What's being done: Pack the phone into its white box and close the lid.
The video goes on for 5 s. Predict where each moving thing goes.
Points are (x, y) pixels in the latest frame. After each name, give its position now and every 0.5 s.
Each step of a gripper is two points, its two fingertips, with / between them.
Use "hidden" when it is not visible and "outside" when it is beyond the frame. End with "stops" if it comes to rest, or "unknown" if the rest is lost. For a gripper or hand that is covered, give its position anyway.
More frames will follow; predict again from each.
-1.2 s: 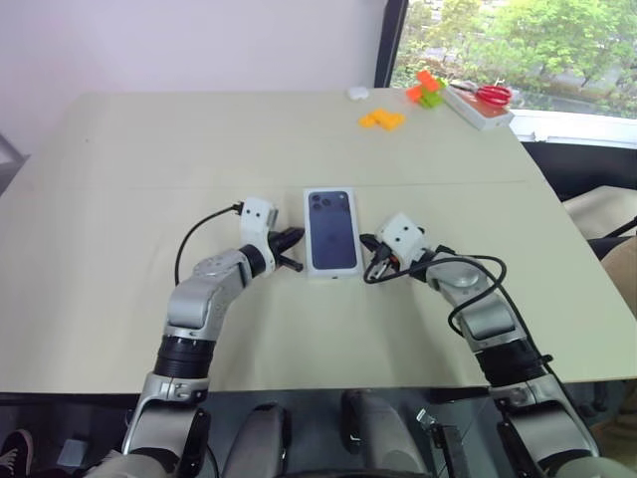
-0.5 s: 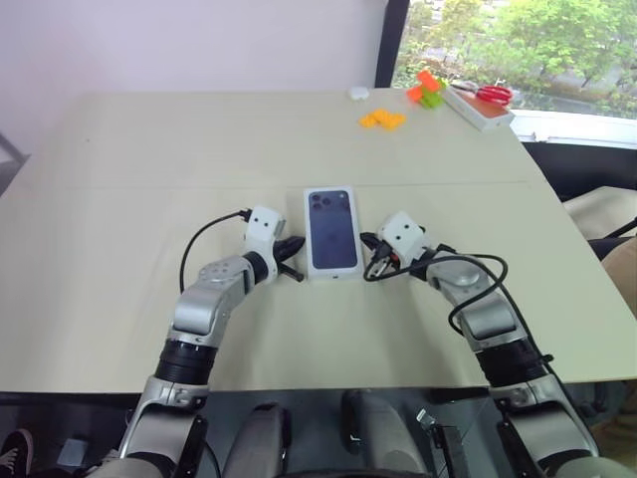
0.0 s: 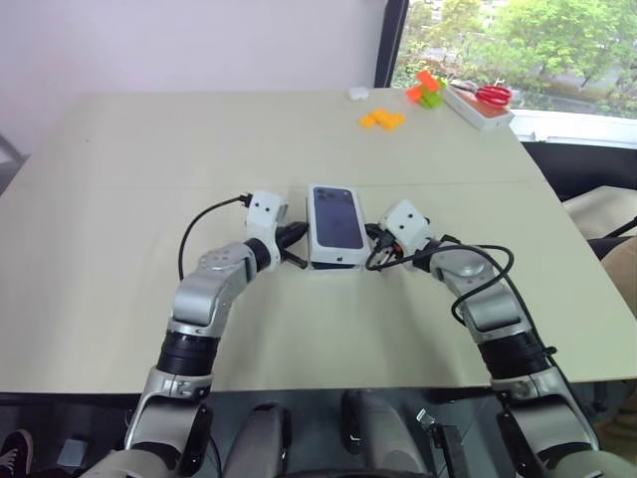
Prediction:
white box lid with phone picture: (337, 224) (336, 225) (330, 229) (330, 233) (331, 235) stops
left gripper: (310, 226)/(307, 224) (309, 229)/(306, 227) (302, 235)/(299, 233) (302, 239)/(299, 238) (301, 238)/(298, 236) (300, 212)/(297, 211) (318, 238)/(316, 237) (320, 211)/(317, 209) (314, 215)/(311, 213) (312, 226)/(309, 224) (311, 235)/(308, 233)
right gripper: (364, 226)/(367, 225) (363, 227)/(366, 225) (356, 226)/(359, 224) (357, 234)/(360, 232) (357, 230)/(360, 228) (363, 205)/(366, 203) (344, 242)/(347, 240) (345, 205)/(348, 203) (346, 216)/(349, 214) (344, 229)/(347, 227) (340, 242)/(343, 240)

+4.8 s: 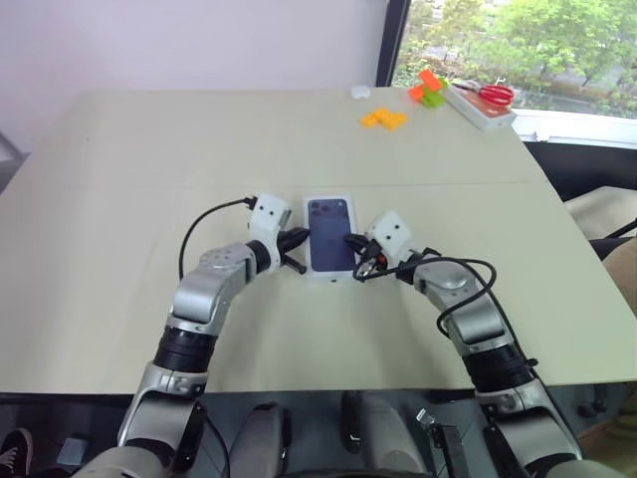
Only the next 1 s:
left gripper: (311, 232)/(308, 230) (311, 245)/(308, 243) (309, 251)/(299, 241)
right gripper: (342, 237)/(345, 235) (338, 252)/(342, 249) (344, 255)/(350, 245)

